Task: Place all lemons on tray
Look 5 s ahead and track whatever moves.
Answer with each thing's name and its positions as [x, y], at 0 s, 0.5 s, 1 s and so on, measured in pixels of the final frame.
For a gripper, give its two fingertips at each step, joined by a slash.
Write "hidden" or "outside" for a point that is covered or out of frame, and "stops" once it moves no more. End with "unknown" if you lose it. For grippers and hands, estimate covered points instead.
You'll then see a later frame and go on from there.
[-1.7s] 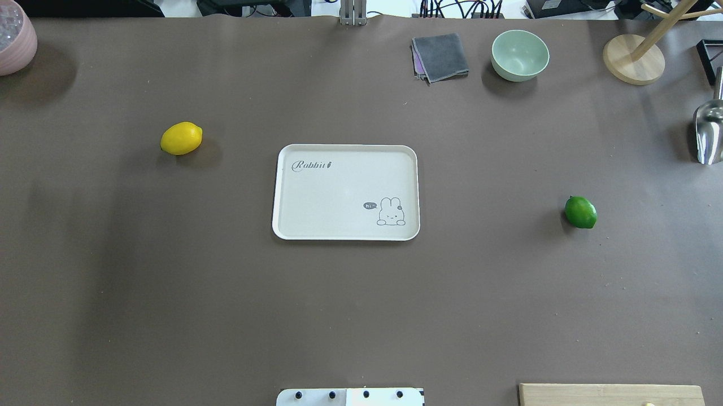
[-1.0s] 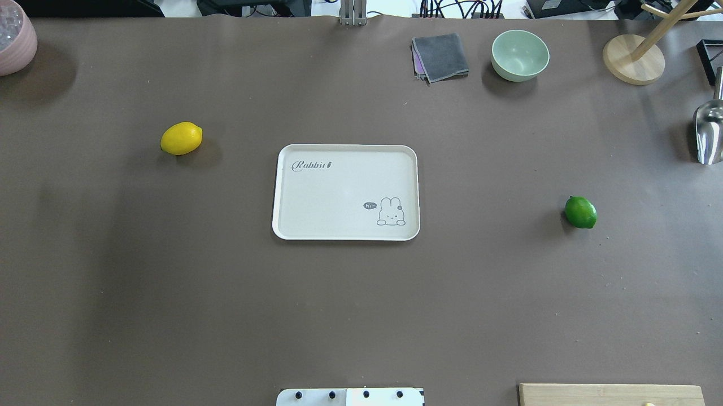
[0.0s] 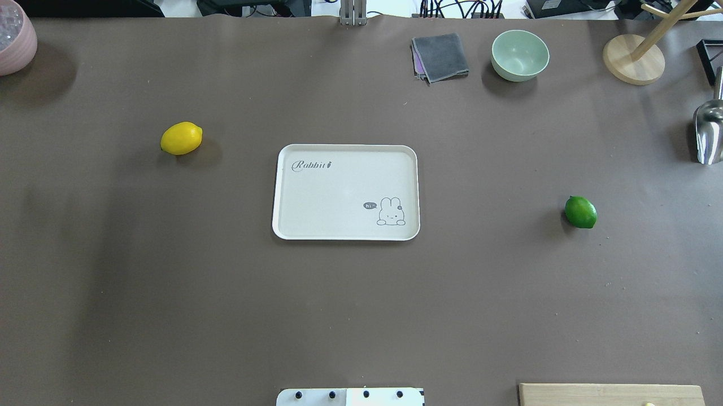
yellow lemon: [182, 139] [182, 139] [182, 139] [182, 139] [182, 139] [182, 139] [182, 139] [183, 139] [186, 139] [196, 134] [231, 142]
robot's left gripper: outside outside [4, 91]/[36, 104] [98, 111]/[126, 125] [139, 121]/[166, 138] [153, 125]/[180, 143] [159, 130]/[185, 148] [162, 133]/[189, 151] [167, 138]/[193, 155] [182, 139]/[205, 146] [219, 150]/[243, 152]
robot's right gripper: outside outside [700, 159]/outside [650, 160]/[685, 158] [642, 164]/[677, 162] stops

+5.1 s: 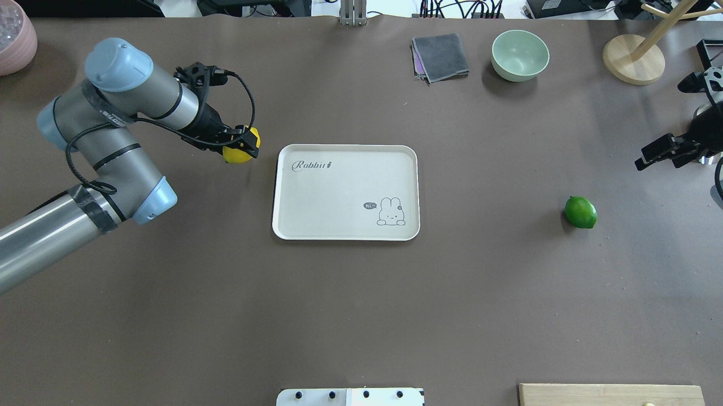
yellow lemon: [241, 144] [280, 159] [293, 169] [304, 179] stops
green lime: [580, 212] [580, 212] [580, 212] [580, 212] [580, 212] [580, 212] [580, 212] [581, 211] [576, 206] [543, 193] [466, 188]
robot's left gripper: [229, 153]/[254, 154] [269, 167]/[295, 164] [286, 184]/[317, 178] [280, 177]/[316, 166] [213, 127]/[249, 116] [131, 118]/[166, 119] [105, 131]/[138, 137] stops
robot's right gripper: [638, 167]/[673, 164] [638, 166]/[673, 163] [638, 166]/[673, 163] [636, 164]/[672, 162] [620, 154]/[658, 158] [588, 173]/[627, 177] [564, 212]/[603, 206] [570, 223]/[605, 211] [573, 221]/[593, 213] [535, 201]/[558, 196] [447, 194]/[471, 193]

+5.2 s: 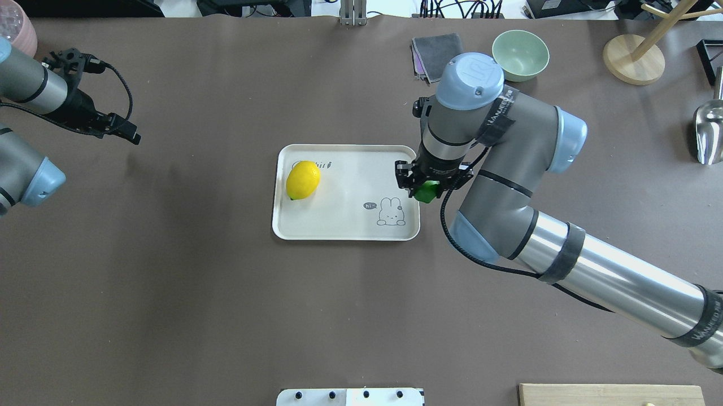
green lime: [427, 187] [393, 196] [383, 195] stops
robot's left gripper: [103, 134]/[137, 140] [104, 134]/[137, 141] [104, 134]/[138, 141] [104, 134]/[138, 140] [103, 132]/[136, 138] [60, 108]/[94, 115] outside outside outside stops
robot's right gripper: [413, 194]/[437, 194] [381, 196]/[406, 197] [374, 192]/[415, 193] [394, 175]/[436, 179] [500, 153]/[541, 156] [640, 165]/[681, 157] outside outside outside stops

